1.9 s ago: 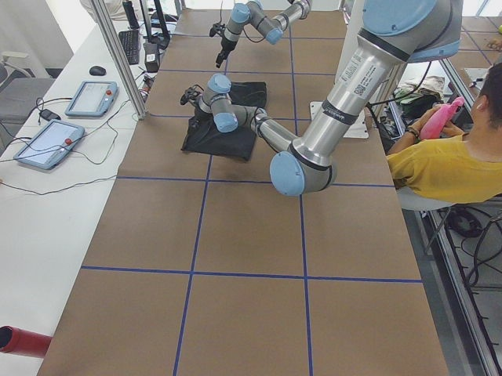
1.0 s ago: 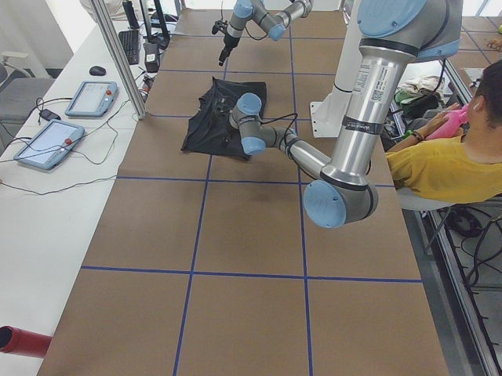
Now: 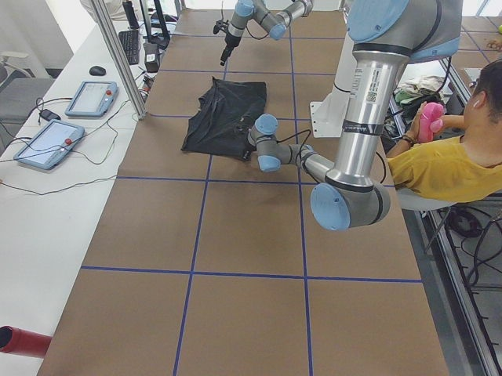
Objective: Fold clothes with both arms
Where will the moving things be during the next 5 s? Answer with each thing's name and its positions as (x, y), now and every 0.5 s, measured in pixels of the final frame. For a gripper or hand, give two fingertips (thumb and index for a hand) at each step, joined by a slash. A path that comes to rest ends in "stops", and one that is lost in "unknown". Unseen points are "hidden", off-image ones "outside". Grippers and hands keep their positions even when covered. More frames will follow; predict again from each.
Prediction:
black garment: (227, 120) (225, 123) (222, 126) (214, 134) (206, 143) stops
pink plush toy: (431, 123) (433, 119) (436, 116) (438, 116) (440, 117) (442, 117) (443, 123) (447, 122) (445, 123) (443, 122) (441, 124)
hand on the left: (421, 120)/(424, 103) (424, 118)/(424, 98) (428, 116)/(423, 93) (431, 116)/(427, 95) (433, 118)/(432, 100) (436, 127)/(436, 113) (451, 119)/(457, 100) (447, 118)/(454, 99) (444, 119)/(451, 100) (449, 120)/(454, 100) (447, 123)/(454, 102)
hand on the right: (442, 117)/(431, 125) (445, 117)/(436, 125) (449, 117)/(440, 125) (450, 116)/(444, 117) (451, 114)/(447, 111) (454, 114)/(449, 117) outside outside outside outside outside
robot's left gripper: (242, 159)/(248, 147) (243, 156)/(246, 151) (232, 158)/(233, 158) (195, 179)/(195, 179) (163, 178)/(164, 178) (152, 174)/(158, 170) (152, 175)/(168, 164) (155, 177)/(170, 165) stops
robot's right gripper: (222, 66)/(228, 57) (222, 66)/(228, 57) (222, 66)/(228, 58) (223, 67)/(228, 59) (223, 68)/(229, 59) (223, 73)/(228, 64) (210, 92)/(216, 85) (206, 110)/(213, 104) (209, 115)/(216, 111) stops

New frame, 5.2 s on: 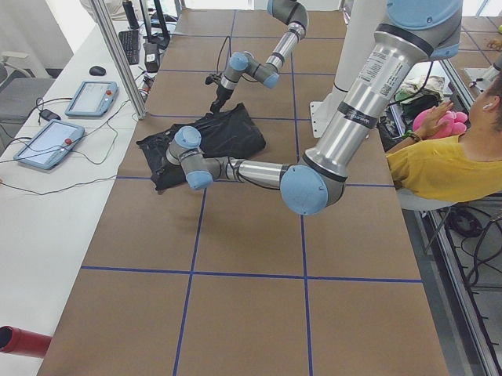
black garment: (205, 143) (205, 143) (206, 143) (218, 138) (224, 135) (227, 133) stops
pink plush toy: (439, 125) (445, 119) (449, 115) (441, 121) (440, 123) (441, 122) (442, 122) (448, 118) (449, 119) (446, 120) (445, 121)
robot's right gripper: (211, 117)/(216, 113) (212, 117)/(214, 115) (213, 115)/(213, 115) (227, 110)/(228, 110) (249, 104)/(250, 104) (252, 102)/(252, 102) (249, 101)/(249, 100) (244, 95)/(247, 89) (234, 108)/(239, 99) (224, 113)/(227, 105) (222, 115)/(223, 112)

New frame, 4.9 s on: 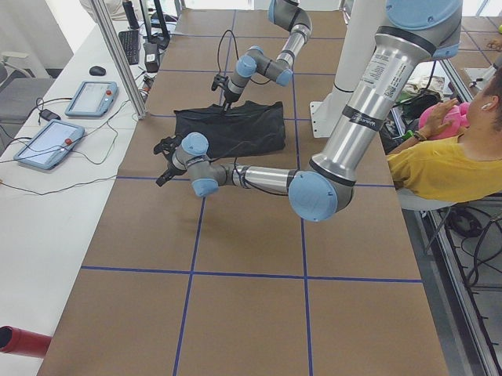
pink plush toy: (444, 121) (449, 120) (453, 118) (452, 114) (451, 116) (451, 117) (448, 117) (439, 116) (438, 117) (439, 117) (442, 113)
hand on the left: (452, 123)/(457, 100) (449, 121)/(453, 99) (446, 119)/(450, 99) (444, 118)/(448, 97) (446, 118)/(450, 97) (447, 118)/(452, 98) (449, 118)/(452, 98) (448, 118)/(449, 96) (449, 118)/(452, 97) (449, 118)/(453, 97) (446, 115)/(448, 94)
robot's right gripper: (222, 115)/(223, 112) (223, 118)/(224, 113) (224, 118)/(225, 116) (223, 114)/(223, 114) (223, 110)/(223, 110) (231, 102)/(231, 102) (232, 102)/(233, 97) (240, 104)/(243, 92) (256, 109)/(258, 97) (256, 109)/(256, 98) (256, 111)/(256, 100)

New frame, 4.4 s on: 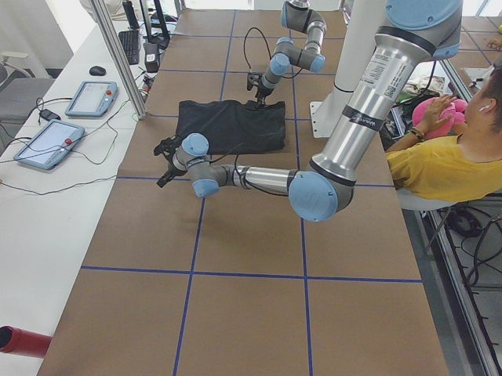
pink plush toy: (438, 117) (441, 114) (445, 110) (446, 110) (440, 121) (440, 117) (440, 111) (442, 112) (443, 114) (448, 113) (444, 114)
hand on the left: (449, 118)/(455, 98) (447, 116)/(449, 95) (444, 114)/(443, 92) (444, 113)/(442, 92) (450, 117)/(454, 99) (443, 115)/(444, 97) (434, 113)/(431, 94) (441, 116)/(438, 96) (448, 120)/(444, 97) stops
hand on the right: (460, 124)/(453, 127) (460, 121)/(454, 124) (460, 119)/(455, 122) (460, 119)/(455, 122) (460, 125)/(453, 128) (456, 120)/(450, 119) (451, 112)/(447, 108) (457, 118)/(452, 118) (462, 123)/(457, 127) (460, 118)/(457, 121) (461, 125)/(456, 128)
robot's left gripper: (162, 184)/(176, 171) (162, 184)/(176, 171) (162, 184)/(176, 171) (162, 184)/(176, 171) (162, 184)/(177, 171) (162, 184)/(177, 171) (162, 184)/(177, 171) (162, 181)/(177, 168) (178, 168)/(190, 152) (222, 155)/(228, 136) (264, 149)/(264, 130)
robot's right gripper: (256, 109)/(257, 97) (256, 110)/(256, 99) (255, 112)/(255, 102) (254, 109)/(254, 103) (254, 106)/(254, 106) (254, 105)/(254, 104) (263, 97)/(263, 97) (263, 98)/(263, 92) (263, 89)/(266, 76) (275, 79)/(278, 71) (278, 80)/(283, 75)

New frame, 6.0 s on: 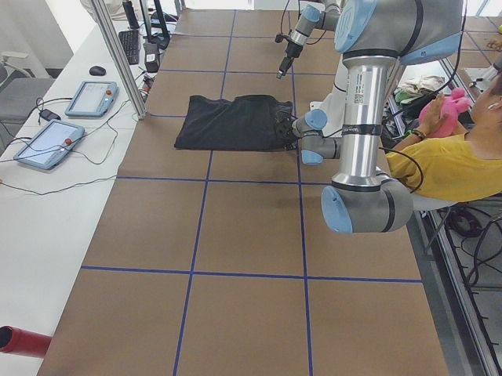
robot's left gripper: (283, 147)/(280, 130) (284, 145)/(282, 135) (286, 144)/(285, 136) stops
robot's right gripper: (278, 79)/(282, 76) (278, 79)/(282, 76) (277, 78)/(281, 76) (275, 80)/(280, 77) (266, 95)/(272, 92) (263, 104)/(271, 101) (267, 108)/(274, 104) (270, 109)/(278, 105) (271, 111)/(279, 106) (271, 112)/(278, 108) (269, 115)/(276, 111)

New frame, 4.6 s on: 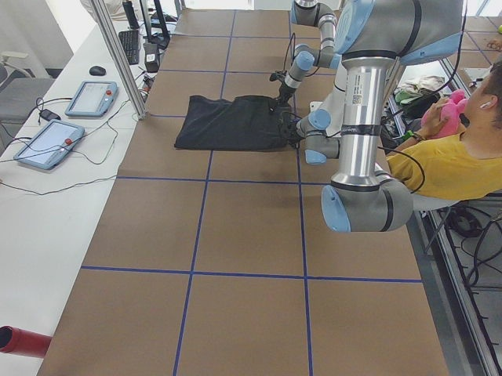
black garment: (235, 124) (235, 124) (235, 123) (235, 123) (246, 119) (261, 113) (266, 110) (260, 111) (256, 112) (252, 113) (249, 114)
pink plush toy: (449, 115) (447, 115) (447, 115) (448, 115) (448, 115) (448, 115) (448, 115) (448, 115) (447, 115) (440, 119) (432, 123)
hand on the left: (446, 119)/(447, 102) (447, 119)/(446, 103) (447, 119)/(446, 103) (447, 119)/(446, 103) (447, 119)/(446, 103) (446, 119)/(446, 103) (446, 119)/(446, 103) (446, 119)/(446, 103) (446, 119)/(446, 103) (434, 123)/(433, 108) (423, 126)/(421, 113)
hand on the right: (463, 124)/(458, 128) (463, 125)/(458, 129) (463, 125)/(458, 129) (463, 125)/(458, 129) (463, 124)/(458, 128) (462, 122)/(457, 127) (462, 123)/(458, 128) (463, 125)/(458, 129) (463, 127)/(458, 130) (453, 121)/(448, 125) (443, 115)/(439, 121)
robot's left gripper: (286, 139)/(286, 139) (286, 139)/(286, 139) (286, 139)/(286, 139) (286, 137)/(286, 136) (292, 119)/(292, 119) (302, 100)/(302, 99) (293, 97)/(293, 96) (270, 105)/(270, 104) (253, 111)/(253, 111) (243, 116)/(243, 115) (239, 118)/(239, 118)
robot's right gripper: (270, 114)/(278, 110) (268, 114)/(275, 110) (270, 111)/(271, 110) (269, 109)/(270, 108) (276, 98)/(277, 98) (300, 78)/(301, 78) (289, 73)/(290, 73) (266, 80)/(267, 80) (253, 84)/(254, 83) (243, 92)/(244, 91) (236, 94)/(237, 93)

